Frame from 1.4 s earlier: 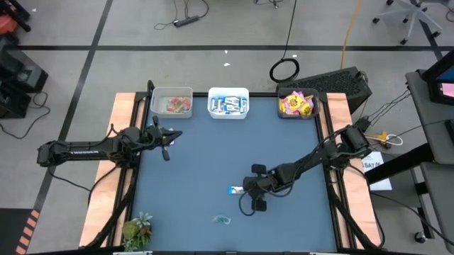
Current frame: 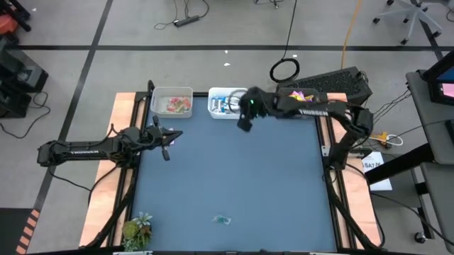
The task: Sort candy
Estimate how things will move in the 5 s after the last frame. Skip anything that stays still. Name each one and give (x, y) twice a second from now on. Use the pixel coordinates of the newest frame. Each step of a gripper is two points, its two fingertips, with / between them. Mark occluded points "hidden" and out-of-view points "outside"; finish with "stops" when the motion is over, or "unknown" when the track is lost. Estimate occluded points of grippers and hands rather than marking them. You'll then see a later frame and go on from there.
robot's left gripper: (183, 133)/(183, 133) (183, 133)/(183, 133) (183, 133)/(183, 133) (186, 136)/(186, 136) (196, 147)/(196, 147) (206, 177)/(206, 177) (208, 201)/(207, 204) (215, 207)/(211, 218) (218, 219)/(214, 228) (220, 220)/(220, 220) (222, 208)/(221, 208)
robot's right gripper: (240, 112)/(240, 112) (238, 102)/(238, 102) (233, 99)/(234, 97) (232, 99)/(232, 98) (239, 111)/(239, 111) (249, 130)/(249, 130) (245, 133)/(245, 133) (243, 136)/(243, 136) (244, 141)/(244, 141) (244, 140)/(244, 140) (245, 134)/(245, 134)

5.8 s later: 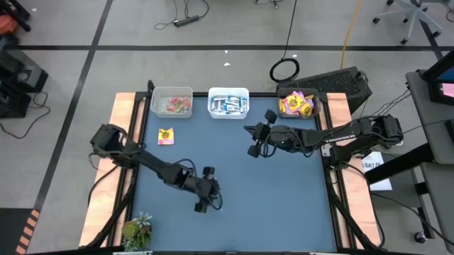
green candy in clear wrapper: (216, 199) hidden hidden hidden (180, 106) (180, 106) (178, 106) (177, 106) stops
robot's left gripper: (219, 189)/(218, 197) (223, 195)/(220, 201) (213, 160)/(213, 160) (181, 110)/(181, 110) (169, 105)/(169, 105) (168, 102)/(169, 104) (167, 96)/(170, 102) (174, 123)/(174, 131) (173, 137)/(173, 146) (170, 136)/(170, 146) (171, 141)/(171, 142)

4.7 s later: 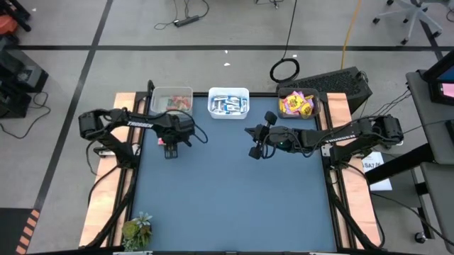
yellow and pink candy packet: (166, 136) hidden (200, 151) (209, 157) (210, 160) (209, 158) hidden hidden (287, 106) (289, 102) (291, 103)
robot's left gripper: (170, 139)/(170, 145) (175, 138)/(175, 138) (194, 151)/(194, 151) (203, 157)/(203, 157) (204, 160)/(204, 160) (207, 154)/(206, 157) (209, 148)/(208, 153) (203, 143)/(203, 149) (197, 138)/(197, 143) stops
robot's right gripper: (245, 129)/(245, 129) (245, 129)/(245, 129) (239, 147)/(239, 146) (221, 160)/(221, 153) (211, 163)/(211, 155) (211, 159)/(211, 159) (218, 146)/(218, 146) (241, 125)/(241, 125) (289, 103)/(289, 103) (293, 102)/(293, 102) (295, 102)/(298, 101)

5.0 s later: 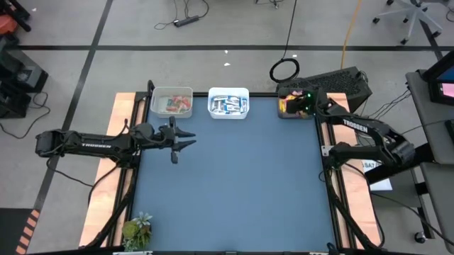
robot's left gripper: (195, 135)/(196, 141) (195, 135)/(196, 141) (194, 132)/(194, 138) (190, 133)/(190, 139) (185, 135)/(186, 141) (181, 133)/(181, 138) (177, 135)/(177, 137) (176, 133)/(176, 134) (175, 129)/(175, 130) stops
robot's right gripper: (295, 102)/(298, 101) (293, 102)/(298, 101) (294, 103)/(295, 103) (285, 98)/(285, 98) (268, 121)/(268, 121) (276, 135)/(276, 135) (283, 136)/(283, 136) (285, 136)/(285, 136) (289, 126)/(289, 126) stops

